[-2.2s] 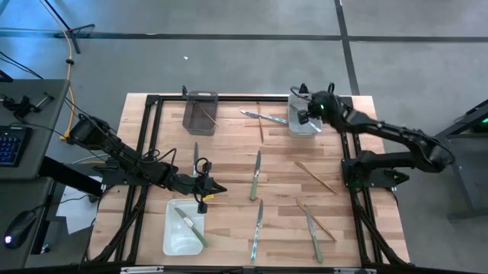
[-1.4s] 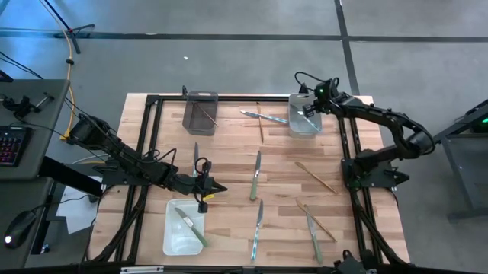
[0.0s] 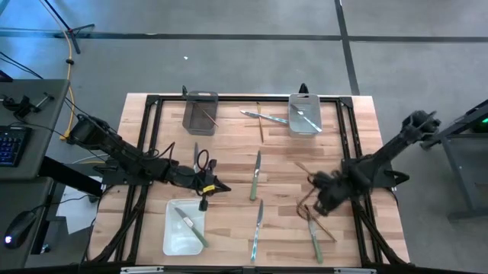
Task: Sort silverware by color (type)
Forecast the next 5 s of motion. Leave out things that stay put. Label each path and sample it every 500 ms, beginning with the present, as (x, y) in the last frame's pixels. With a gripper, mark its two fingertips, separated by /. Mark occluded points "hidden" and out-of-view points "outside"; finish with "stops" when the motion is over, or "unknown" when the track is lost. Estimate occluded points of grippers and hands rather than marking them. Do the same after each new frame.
wooden chopstick: (316, 221) (316, 221) (316, 221) (313, 219) (298, 206) (267, 185) (252, 174) (250, 174) (248, 174) (246, 174) (238, 165)
robot's left gripper: (231, 190)/(231, 190) (231, 188)/(231, 188) (231, 188)/(231, 188) (231, 189)/(231, 189) (232, 187)/(232, 188) (246, 188)/(246, 194) (253, 183)/(252, 187) (255, 172)/(253, 175) (255, 174)/(254, 175) (253, 175)/(252, 175) (243, 163)/(242, 164)
robot's right gripper: (318, 198)/(319, 197) (323, 229)/(327, 221) (323, 228)/(325, 225) (318, 222)/(318, 222) (304, 208)/(304, 208) (264, 184)/(264, 184) (257, 182)/(257, 182) (257, 183)/(257, 183) (256, 182)/(256, 182) (256, 178)/(257, 176) (273, 164)/(275, 156)

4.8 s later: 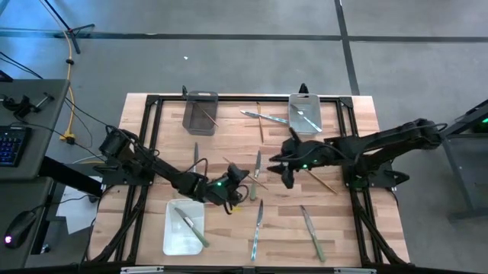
wooden chopstick: (246, 174) (228, 152) (217, 141) (214, 136) (213, 131) (210, 126) (205, 122) (198, 120) (192, 118) (185, 116) (179, 114)
robot's left gripper: (249, 172)/(249, 172) (232, 150)/(232, 151) (227, 143)/(227, 143) (225, 138)/(225, 138) (224, 129)/(224, 134) (226, 125)/(227, 132) (225, 124)/(226, 130) (226, 125)/(226, 126) (217, 115)/(218, 116) (208, 113)/(208, 114) (205, 112)/(205, 113)
robot's right gripper: (268, 168)/(270, 161) (266, 163)/(268, 155) (236, 158)/(238, 145) (232, 148)/(232, 147) (232, 142)/(232, 142) (230, 131)/(230, 131) (216, 126)/(216, 126) (216, 126)/(216, 126) (221, 120)/(222, 117) (234, 121)/(234, 121) (234, 121)/(234, 121)

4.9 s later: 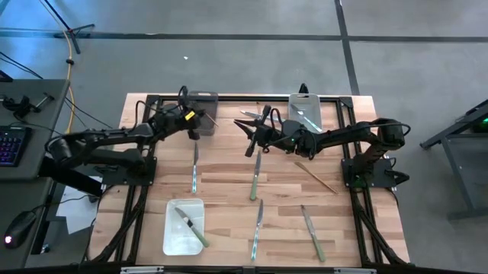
wooden chopstick: (180, 114) (180, 113) (188, 113) (198, 114) (205, 114) stops
robot's left gripper: (205, 111)/(205, 112) (206, 112)/(207, 116) (207, 112)/(208, 117) (205, 107)/(208, 113) (215, 126)/(215, 127) (214, 138)/(214, 138) stops
robot's right gripper: (234, 121)/(234, 121) (234, 121)/(234, 121) (234, 122)/(234, 122) (234, 122)/(234, 121) (238, 124)/(238, 124) (254, 134)/(254, 134) (265, 124)/(267, 120) (270, 120)/(273, 115) (271, 121)/(273, 117) (271, 120)/(271, 120) (267, 117)/(268, 117)

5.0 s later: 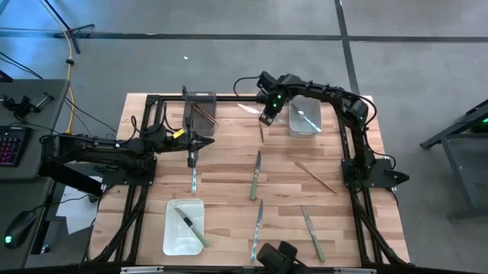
blue-handled knife: (262, 113) (278, 108) (314, 119) (310, 118) stops
robot's left gripper: (215, 141)/(215, 141) (215, 141)/(215, 142) (215, 141)/(215, 141) (215, 140)/(215, 140) (215, 140)/(215, 140) (215, 142)/(215, 142) (218, 151)/(218, 151) (232, 175)/(232, 176) (236, 181)/(236, 181) (230, 179)/(230, 179) (227, 175)/(227, 175)
robot's right gripper: (267, 117)/(268, 117) (285, 113)/(285, 113) (320, 123)/(320, 123) (315, 120)/(315, 120) (311, 119)/(314, 118) (301, 116)/(301, 116) (284, 146)/(284, 146) (280, 158)/(280, 158) (270, 177)/(268, 170) (259, 187)/(255, 180) (257, 188)/(253, 183)

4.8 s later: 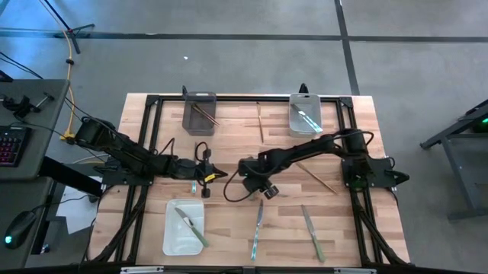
green-handled knife: (255, 176) (253, 176) (250, 177) (246, 176) (240, 172) (239, 170) (239, 170) (238, 172) (223, 194) hidden (189, 224)
robot's left gripper: (227, 175)/(227, 175) (228, 174)/(228, 174) (226, 170)/(227, 174) (219, 171)/(220, 179) (219, 171)/(220, 179) (231, 169)/(232, 181) (239, 174)/(240, 182) (240, 176)/(240, 180) (235, 190)/(234, 194) (223, 215)/(222, 219) (208, 243)/(206, 247)
robot's right gripper: (256, 188)/(252, 182) (255, 187)/(254, 185) (245, 182)/(245, 182) (243, 179)/(242, 178) (240, 172)/(240, 171) (238, 171)/(238, 171) (238, 171)/(237, 170) (237, 171)/(237, 170) (241, 158)/(242, 150) (246, 154)/(246, 153) (251, 156)/(251, 156)

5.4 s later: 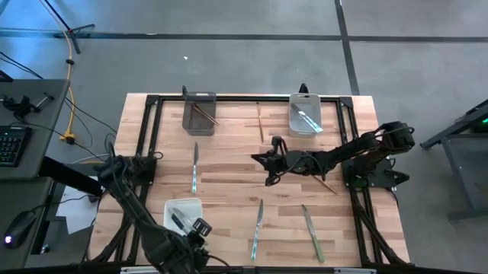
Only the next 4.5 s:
wooden chopstick: (316, 177) (316, 177) (316, 177) (316, 177) (316, 177) (316, 177) (315, 177) (315, 177) (289, 177) (264, 155)
robot's left gripper: (202, 243)/(199, 246) (204, 240)/(201, 244) (206, 237)/(202, 243) (219, 234)/(219, 234) (234, 205)/(234, 205) (234, 183)/(234, 183) (234, 180)/(234, 180) (234, 180)/(234, 180) (234, 181)/(234, 182) (237, 185)/(237, 189)
robot's right gripper: (251, 156)/(251, 156) (251, 156)/(251, 156) (251, 157)/(251, 157) (255, 165)/(255, 165) (268, 171)/(268, 171) (298, 168)/(298, 167) (315, 179)/(319, 174) (317, 182)/(320, 179) (293, 181)/(293, 181) (260, 156)/(260, 156)

